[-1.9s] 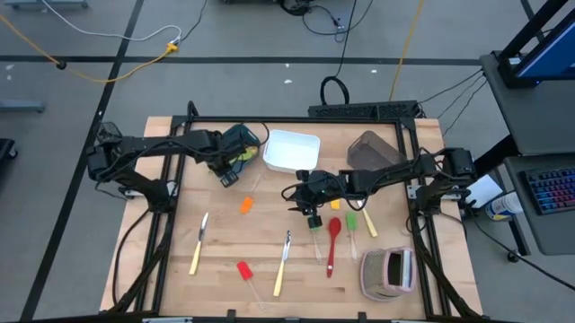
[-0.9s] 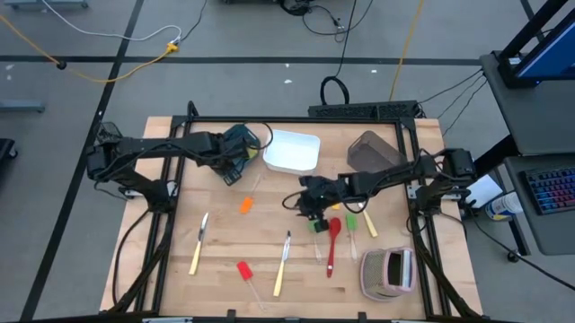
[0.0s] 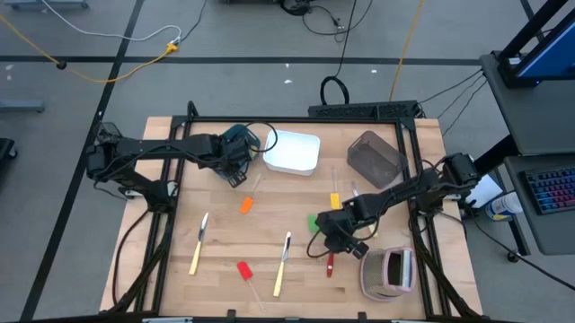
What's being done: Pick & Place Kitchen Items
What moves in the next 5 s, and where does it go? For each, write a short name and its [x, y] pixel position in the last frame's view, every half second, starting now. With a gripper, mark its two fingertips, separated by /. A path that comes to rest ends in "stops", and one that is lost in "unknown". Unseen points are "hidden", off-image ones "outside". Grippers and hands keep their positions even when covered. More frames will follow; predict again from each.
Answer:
red spoon: [332, 246] [332, 246] [331, 243] [328, 228] [313, 198] [305, 186] [304, 185] [304, 185] [303, 184] [271, 174] [238, 164]
robot's left gripper: [228, 159]/[232, 165] [228, 159]/[233, 165] [228, 159]/[233, 165] [232, 161]/[236, 168] [273, 169]/[275, 177] [287, 177]/[288, 186] [289, 177]/[289, 185] [289, 177]/[289, 185] [289, 180]/[289, 183] [275, 176]/[275, 180] [240, 169]/[242, 171]
robot's right gripper: [336, 252]/[328, 246] [335, 242]/[329, 237] [333, 240]/[333, 239] [326, 230]/[326, 229] [311, 197]/[311, 196] [302, 185]/[303, 183] stops

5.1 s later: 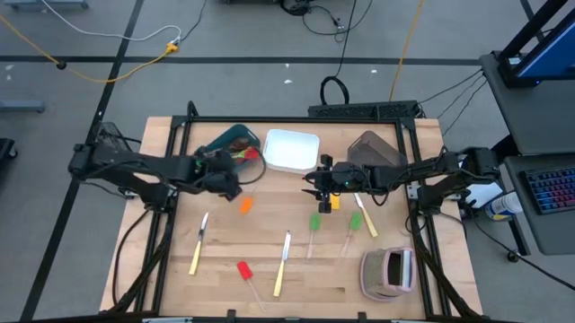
red spoon: [232, 162] [222, 156] [226, 156] [228, 157] [230, 157] [232, 158] stops
short yellow-handled knife: [365, 214] [365, 214] [365, 214] [365, 214] [365, 214] [365, 214] [365, 214] [365, 213] [366, 212] [368, 210] [376, 192]
robot's left gripper: [229, 166]/[231, 168] [224, 161]/[226, 163] [223, 160]/[226, 164] [221, 160]/[224, 164] [219, 159]/[224, 165] [218, 159]/[226, 166] [219, 159]/[227, 165] stops
robot's right gripper: [302, 189]/[303, 180] [302, 189]/[303, 180] [302, 189]/[303, 180] [302, 189]/[303, 180] [302, 197]/[303, 186] [332, 196]/[336, 187] [359, 208]/[366, 202] [365, 212]/[372, 206] [365, 216]/[370, 210] [369, 209]/[370, 208] [376, 196]/[377, 195]

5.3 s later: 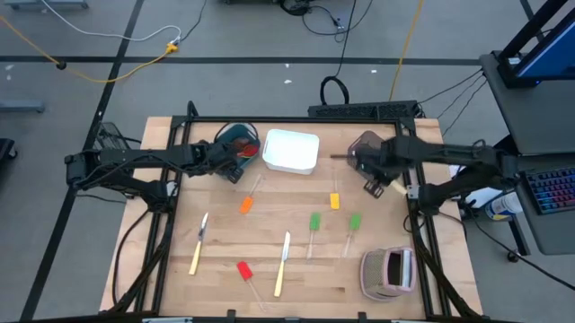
short yellow-handled knife: [384, 176] [381, 172] [379, 169] stops
yellow-handled knife: [199, 244] [199, 244] [199, 244] [199, 244] [199, 244] [199, 244] [199, 244] [202, 243] [212, 240] [222, 237] [235, 230]
robot's left gripper: [227, 155]/[234, 161] [231, 153]/[238, 159] [231, 153]/[238, 159] [232, 155]/[239, 161] [240, 175]/[246, 181] [224, 203]/[231, 208] [200, 228]/[208, 234] [192, 241]/[200, 246] [194, 245]/[203, 250] [204, 246]/[206, 248] [237, 235]/[237, 236]
robot's right gripper: [386, 174]/[387, 173] [390, 164]/[391, 163] [382, 167]/[383, 165] [380, 168]/[382, 163] [373, 163]/[376, 158] [333, 160]/[335, 154] [313, 173]/[315, 166] [312, 184]/[312, 177] stops

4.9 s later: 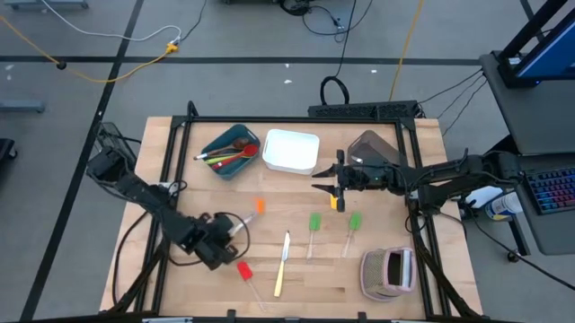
yellow-handled knife: [230, 234] [257, 212] [276, 193] [280, 190] [280, 189] [280, 189] [281, 190] [288, 189] [316, 178] [356, 162] [387, 168]
robot's left gripper: [231, 236]/[232, 238] [262, 210]/[263, 212] [285, 191]/[285, 192] [285, 186]/[286, 188] [285, 186]/[286, 188] [285, 185]/[286, 188] [285, 185]/[286, 188] [285, 188]/[285, 190] [280, 188]/[281, 190] [280, 188]/[280, 189] [280, 183]/[280, 184]
robot's right gripper: [312, 184]/[312, 177] [306, 188]/[306, 181] [288, 197]/[288, 190] [281, 194]/[281, 188] [281, 193]/[281, 190] [282, 194]/[281, 186] [280, 192]/[279, 187] [280, 193]/[280, 190] [310, 181]/[311, 178] [360, 165]/[361, 163] [399, 176]/[401, 174]

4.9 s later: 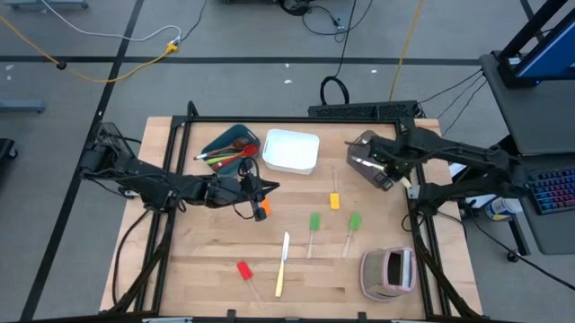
yellow-handled knife: [387, 169] [385, 165] [383, 162] [381, 159] [379, 156] [378, 155] hidden hidden hidden hidden hidden
robot's left gripper: [280, 184]/[280, 185] [280, 182]/[280, 183] [279, 179]/[280, 180] [279, 176]/[280, 177] [279, 176]/[280, 177] [278, 179]/[278, 180] [279, 185]/[279, 187] [279, 199]/[280, 204] [275, 209]/[278, 216] [277, 218]/[281, 226] [286, 244]/[291, 252]
robot's right gripper: [396, 174]/[398, 172] [397, 177]/[399, 175] [399, 177]/[401, 174] [397, 173]/[399, 167] [399, 171]/[402, 166] [381, 177]/[384, 172] [361, 180]/[364, 175] [348, 181]/[350, 177] [337, 178]/[338, 173] [332, 176]/[333, 171] [330, 175]/[332, 170]

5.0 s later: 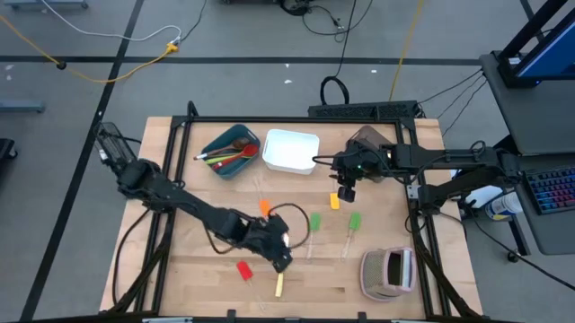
yellow-handled knife: [282, 264] [282, 264] [282, 263] [279, 251] [276, 238] [280, 220] [287, 197] [288, 178] [289, 165] [289, 174] [290, 175]
robot's left gripper: [286, 244]/[291, 252] [281, 264]/[287, 270] [272, 261]/[279, 267] [263, 251]/[266, 255] [269, 245]/[270, 246] [279, 218]/[280, 219] [284, 196]/[285, 198] [295, 178]/[296, 180] [285, 161]/[286, 163] [293, 169]/[293, 170] [298, 170]/[299, 172]
robot's right gripper: [330, 175]/[332, 170] [330, 175]/[331, 170] [327, 186]/[327, 180] [326, 188]/[326, 183] [327, 193]/[326, 187] [331, 204]/[331, 198] [336, 209]/[335, 203] [328, 191]/[328, 185] [331, 188]/[331, 179] [325, 185]/[326, 173] [317, 181]/[318, 169]

